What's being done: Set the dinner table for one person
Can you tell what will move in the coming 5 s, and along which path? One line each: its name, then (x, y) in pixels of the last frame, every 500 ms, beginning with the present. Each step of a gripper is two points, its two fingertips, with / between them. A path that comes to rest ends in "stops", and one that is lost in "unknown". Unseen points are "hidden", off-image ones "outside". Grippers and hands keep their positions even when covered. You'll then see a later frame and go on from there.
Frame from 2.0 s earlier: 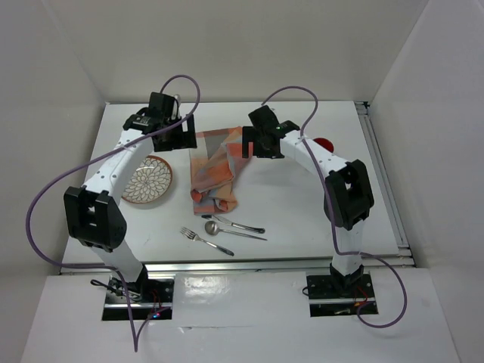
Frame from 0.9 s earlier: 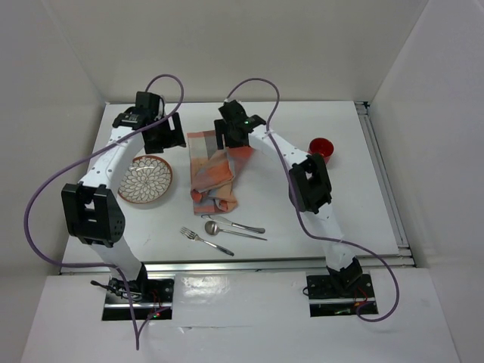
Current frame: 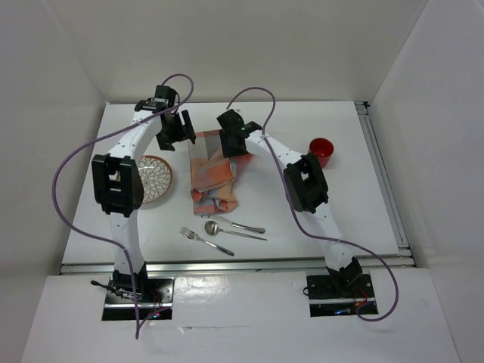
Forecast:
orange and blue checked cloth placemat: (216, 168) (217, 168) (219, 166) (226, 148) (232, 156) (232, 157) (237, 164) (237, 167) stops
robot's left gripper: (175, 150)/(194, 143) (183, 161)/(201, 156) (199, 155)/(199, 155) (183, 125)/(183, 125) (180, 137)/(194, 134) (202, 166)/(202, 166) (209, 182)/(209, 182) (206, 185)/(206, 185) (204, 185)/(204, 185) (201, 174)/(202, 174) (187, 140)/(207, 139)
robot's right gripper: (229, 156)/(242, 153) (242, 159)/(242, 159) (251, 141)/(251, 141) (284, 127)/(296, 129) (260, 135)/(277, 136) (258, 179)/(261, 180) (276, 188)/(278, 188) (279, 194)/(280, 195) (280, 204)/(281, 204) (278, 177)/(289, 179) (319, 144)/(338, 155)

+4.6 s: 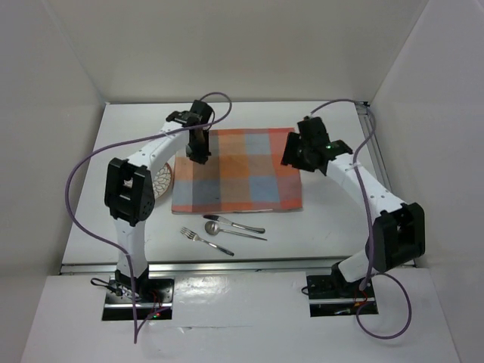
red mug: hidden hidden (318, 153) (319, 151) (313, 144) (291, 128) (277, 135) stops
flower-patterned plate with brown rim: (144, 179) (144, 179) (144, 179) (144, 179) (144, 179) (144, 179) (144, 179) (144, 179) (144, 179) (151, 168) (166, 152)
robot's left gripper: (202, 163)/(204, 162) (186, 141)/(206, 140) (185, 148)/(204, 148) (185, 148)/(204, 148) (186, 150)/(205, 149) (176, 149)/(195, 147) (136, 176)/(158, 163) (126, 210)/(144, 192) (134, 208)/(143, 193) (141, 185)/(141, 185) (151, 166)/(151, 166)
robot's right gripper: (283, 162)/(299, 166) (321, 147)/(338, 157) (331, 153)/(332, 154) (332, 153)/(332, 153) (333, 149)/(333, 149) (307, 127)/(307, 127) (287, 133)/(287, 133) (275, 123)/(297, 129) (282, 115)/(305, 122) (287, 122)/(310, 130) (289, 128)/(312, 135)

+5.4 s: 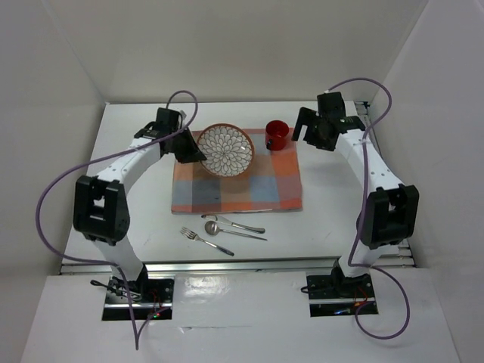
flower-patterned plate with brown rim: (225, 150) (234, 159) (235, 162) stops
silver fork: (206, 241) (206, 241) (206, 241) (206, 241) (206, 241) (206, 241) (204, 245) (199, 216) (198, 179) (196, 175) (192, 173)
robot's left gripper: (203, 158)/(203, 158) (214, 169)/(214, 169) (200, 172)/(220, 166) (193, 216)/(211, 209) (204, 244)/(217, 235) (205, 251)/(215, 242) (210, 246)/(212, 245) (193, 231)/(196, 229) (197, 178)/(200, 177) (196, 176)/(198, 176) (181, 174)/(198, 174)
robot's right gripper: (294, 139)/(318, 146) (300, 147)/(324, 154) (298, 149)/(321, 156) (277, 170)/(302, 172) (274, 174)/(298, 175) (275, 174)/(300, 175) (276, 174)/(302, 175) (278, 174)/(303, 175) (276, 184)/(301, 184) (261, 210)/(281, 204) (240, 240)/(252, 230)

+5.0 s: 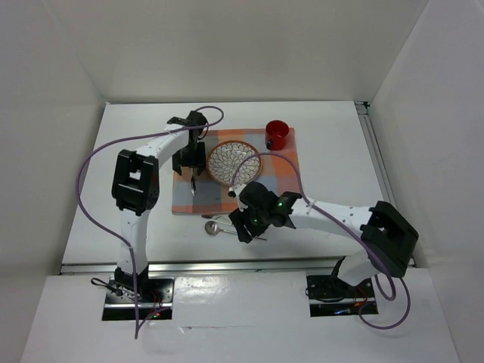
silver spoon: (233, 232) (233, 232) (232, 234) (236, 228) (260, 187) (273, 178) stops
robot's left gripper: (181, 174)/(198, 173) (176, 153)/(196, 150) (171, 161)/(190, 158) (167, 159)/(187, 154) (164, 153)/(184, 147) (161, 155)/(181, 149) (161, 156)/(181, 150) (159, 154)/(179, 148) stops
robot's right gripper: (239, 239)/(251, 229) (231, 234)/(240, 225) (230, 238)/(234, 233) (234, 236)/(234, 236) (263, 181)/(263, 181) (274, 175)/(274, 175) (269, 174)/(281, 174) (234, 219)/(245, 208) (235, 228)/(245, 217) (236, 229)/(237, 226) (242, 236)/(243, 233)

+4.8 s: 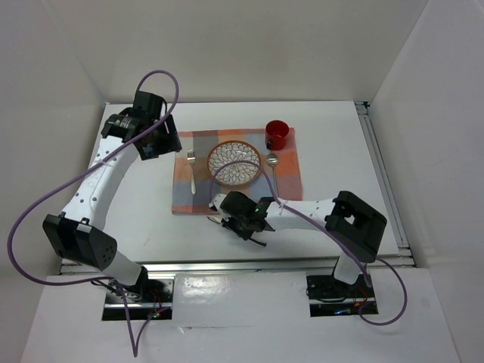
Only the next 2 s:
silver table knife: (236, 231) (241, 223) (261, 197) (281, 180) (287, 181)
robot's right gripper: (240, 234)/(241, 232) (245, 231)/(247, 228) (263, 194)/(266, 193) (281, 180)/(284, 180) (279, 182)/(295, 181)

